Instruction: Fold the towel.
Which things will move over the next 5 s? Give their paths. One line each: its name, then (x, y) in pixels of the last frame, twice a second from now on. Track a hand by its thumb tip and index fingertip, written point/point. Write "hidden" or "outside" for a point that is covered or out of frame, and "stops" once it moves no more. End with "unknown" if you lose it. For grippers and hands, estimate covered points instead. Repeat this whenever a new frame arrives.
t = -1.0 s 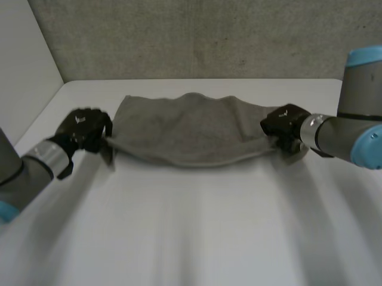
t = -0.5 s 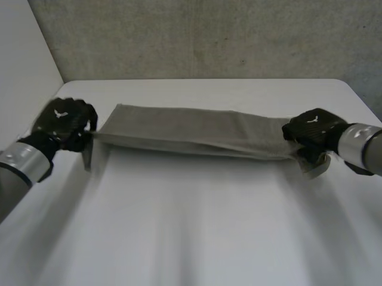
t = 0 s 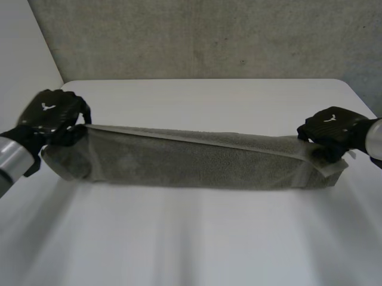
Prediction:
gray towel: (190, 159) (199, 155) (198, 157) (199, 156) (199, 156) (207, 156) (237, 158) (211, 161) (212, 161) (213, 161) (190, 158)
left black-gloved robot hand: (84, 129)/(88, 121) (116, 124)/(119, 117) (121, 130)/(131, 95) (115, 131)/(127, 91) (117, 156)/(125, 115) (113, 156)/(118, 114) (112, 155)/(118, 113) (114, 156)/(120, 114) (117, 158)/(124, 116) (121, 160)/(128, 118) (129, 133)/(133, 85)
right black-gloved robot hand: (315, 154)/(303, 139) (292, 146)/(282, 130) (289, 146)/(272, 108) (308, 116)/(294, 66) (308, 173)/(291, 137) (324, 171)/(313, 153) (342, 146)/(334, 130) (190, 156)/(174, 137) (233, 168)/(219, 149) (276, 180)/(264, 161) (182, 171)/(166, 146)

